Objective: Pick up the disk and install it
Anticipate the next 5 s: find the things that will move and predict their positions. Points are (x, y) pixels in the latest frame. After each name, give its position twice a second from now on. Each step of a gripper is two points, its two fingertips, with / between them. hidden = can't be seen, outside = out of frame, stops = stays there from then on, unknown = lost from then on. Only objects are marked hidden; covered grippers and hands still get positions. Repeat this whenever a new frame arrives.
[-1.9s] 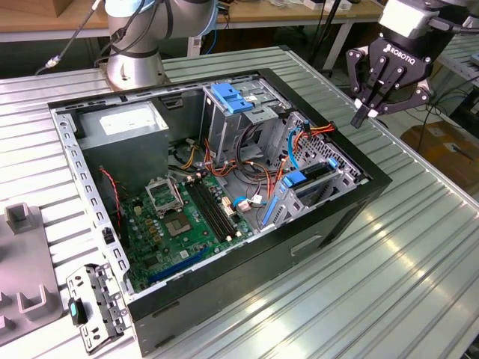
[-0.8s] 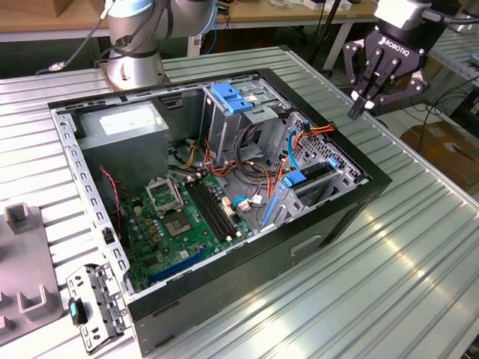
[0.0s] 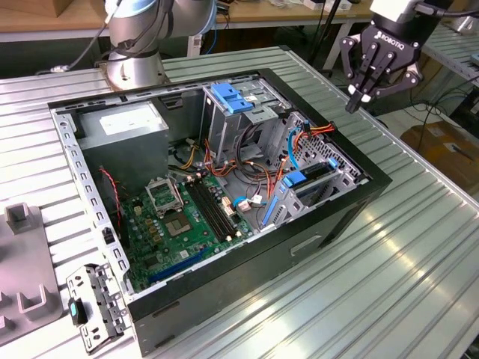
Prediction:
gripper: (352, 107)/(353, 107) (350, 103)/(351, 103) (348, 98)/(349, 99) stops

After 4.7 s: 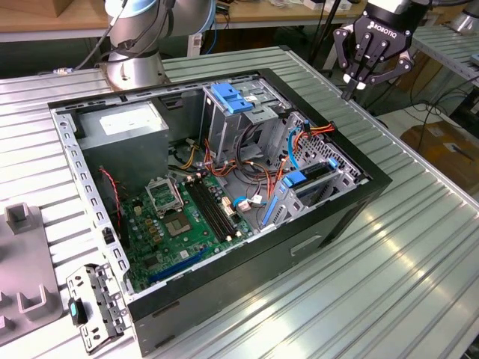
gripper: (347, 95)/(348, 95) (347, 95)/(348, 95) (348, 95)/(348, 95) (347, 93)/(347, 94) (347, 95)/(347, 95) (348, 99)/(349, 99) (350, 101)/(350, 101) (350, 101)/(350, 101) (350, 103)/(351, 103) (349, 105)/(350, 105) (343, 108)/(347, 110)

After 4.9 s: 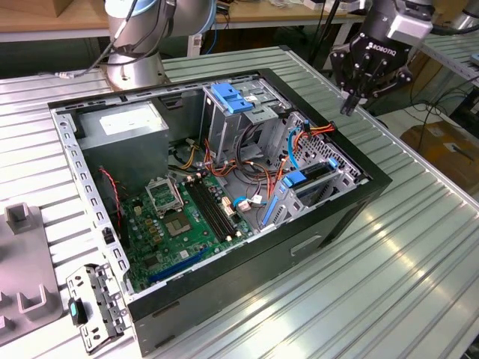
gripper: (345, 108)/(348, 109) (337, 112)/(341, 113) (329, 113)/(347, 117) (326, 114)/(348, 119) (326, 117)/(347, 121) (328, 121)/(342, 123) (328, 123)/(340, 124) (330, 123)/(338, 125) (332, 124)/(336, 124) stops

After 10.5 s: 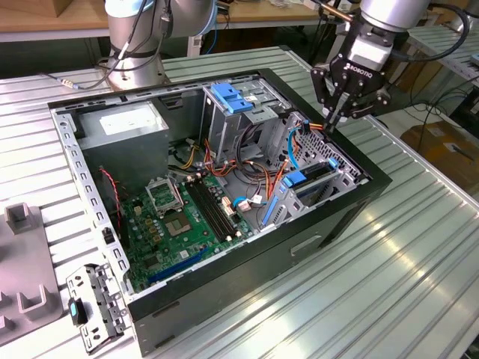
gripper: (327, 125)/(331, 126) (327, 125)/(331, 126) (326, 125)/(329, 127) (325, 125)/(328, 127) (325, 125)/(328, 127) (325, 125)/(328, 127) (323, 126)/(326, 128) (322, 127)/(325, 129) stops

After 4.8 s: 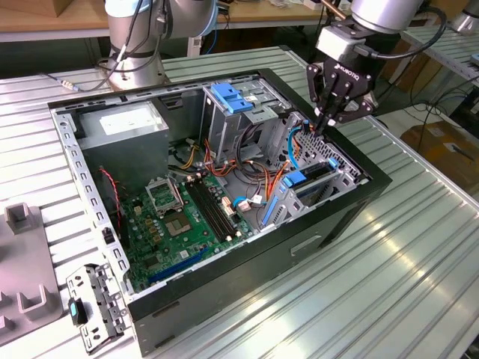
black SATA power connector with coloured wires: (317, 133) (317, 137) (317, 140) (316, 144) (316, 149) (316, 154) (316, 158) (315, 159) stops
gripper: (320, 127)/(323, 130) (317, 129)/(319, 131) (320, 134)/(323, 136) (320, 142)/(323, 145) (321, 154)/(324, 156) (321, 154)/(324, 157) (321, 156)/(324, 158) (321, 157)/(323, 159) stops

